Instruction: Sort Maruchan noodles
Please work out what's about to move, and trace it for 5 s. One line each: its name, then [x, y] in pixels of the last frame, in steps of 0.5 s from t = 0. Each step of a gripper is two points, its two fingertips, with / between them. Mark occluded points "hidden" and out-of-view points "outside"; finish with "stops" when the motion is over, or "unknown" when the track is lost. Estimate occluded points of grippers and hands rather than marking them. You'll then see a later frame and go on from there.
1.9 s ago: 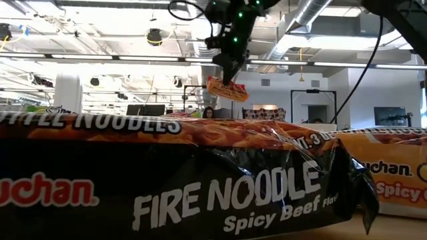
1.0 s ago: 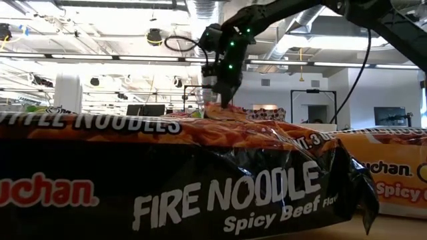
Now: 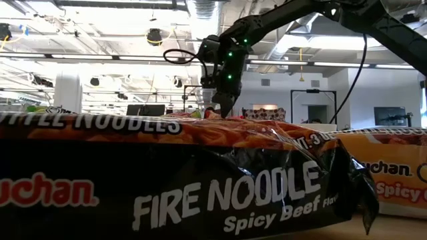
robot's left gripper: outside outside outside [109, 4]/outside outside outside outside [37, 17]/outside [3, 64]/[10, 47] outside outside
robot's right gripper: [223, 117]/[225, 115] [224, 114]/[226, 111] [221, 87]/[225, 86] [221, 51]/[226, 54] [223, 2]/[229, 11] outside outside outside outside stops

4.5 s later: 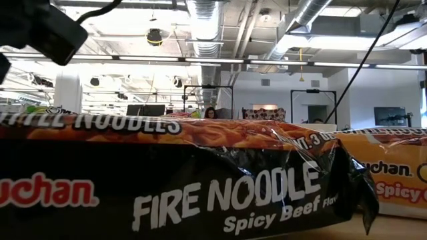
black Fire Noodle packet: hidden [17, 130] [21, 127] [28, 123] [30, 121] [27, 121] [27, 122] [27, 123] [28, 123] [39, 120] [67, 109]
robot's left gripper: outside outside outside [2, 136]/[2, 136] [65, 75]/[65, 75] [55, 68]/[55, 68] [56, 87]/[67, 68] [56, 97]/[71, 78] [54, 106]/[69, 88] [37, 142]/[53, 129] [62, 136]/[62, 136]

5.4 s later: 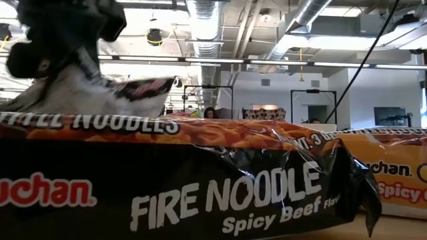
black Fire Noodle packet: [90, 101] [129, 81] [143, 86] [150, 91] [153, 92] [154, 93] [155, 93] [155, 93] hidden hidden hidden
robot's left gripper: [99, 85]/[99, 85] [139, 54]/[139, 54] [150, 66]/[150, 66] [156, 68]/[156, 68] [158, 69]/[158, 69] [159, 69]/[159, 69] [159, 69]/[159, 69] [159, 69]/[159, 69] [159, 68]/[159, 68] [157, 73]/[157, 73] [146, 89]/[146, 89]
robot's right gripper: outside outside outside [260, 37]/[263, 46] [280, 58]/[283, 64] [241, 46]/[243, 56] [230, 37]/[236, 62] [227, 46]/[239, 74] [231, 63]/[248, 89] [230, 70]/[247, 97] [215, 82]/[232, 108]

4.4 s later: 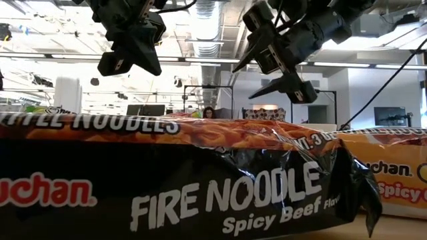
black Fire Noodle packet: hidden hidden hidden hidden hidden hidden [175, 125] [195, 117] [231, 92] [260, 80] [285, 83]
robot's left gripper: [159, 72]/[159, 72] [146, 83]/[146, 83] [140, 119]/[140, 119] [137, 146]/[137, 146] [154, 143]/[154, 143] [160, 139]/[160, 139] [161, 130]/[161, 130] [152, 100]/[152, 100] [161, 84]/[161, 84] [162, 89]/[162, 89] [169, 87]/[169, 87]
robot's right gripper: [231, 70]/[248, 97] [224, 77]/[241, 102] [200, 109]/[218, 137] [184, 120]/[202, 148] [186, 127]/[205, 152] [190, 132]/[201, 147] [195, 138]/[195, 138] [201, 116]/[201, 116] [227, 67]/[227, 67] [263, 57]/[263, 57] [281, 70]/[281, 70]

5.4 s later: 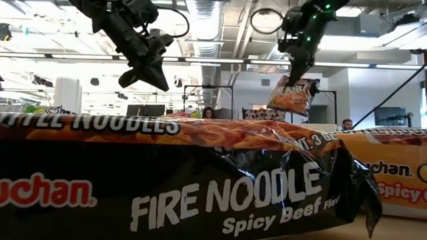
black Fire Noodle packet: [293, 96] [296, 113] [299, 115] [300, 116] [300, 123] [300, 124] stops
robot's right gripper: [288, 85]/[288, 85] [291, 106]/[291, 106] [300, 116]/[300, 116] [299, 105]/[299, 105] [302, 119]/[302, 119] [295, 118]/[294, 117] [298, 116]/[295, 113] [289, 105]/[286, 102] [285, 91]/[284, 88] [289, 91]/[290, 96] [299, 111]/[300, 115]

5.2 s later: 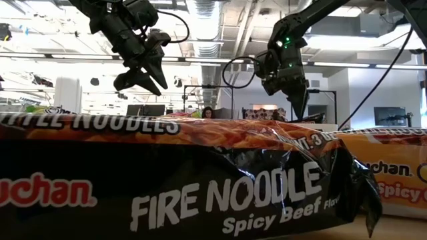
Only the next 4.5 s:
robot's left gripper: [161, 93]/[166, 88] [160, 94]/[166, 89] [160, 94]/[165, 89] [161, 93]/[166, 87] [158, 73]/[161, 63] [83, 68]/[82, 53] outside outside outside outside
robot's right gripper: [299, 116]/[301, 119] [295, 125]/[298, 125] [293, 124]/[296, 124] [290, 112]/[293, 112] [284, 101]/[287, 102] [289, 77]/[292, 80] [298, 45]/[302, 52] [299, 24]/[302, 36] [295, 18]/[297, 31] [295, 15]/[298, 29]

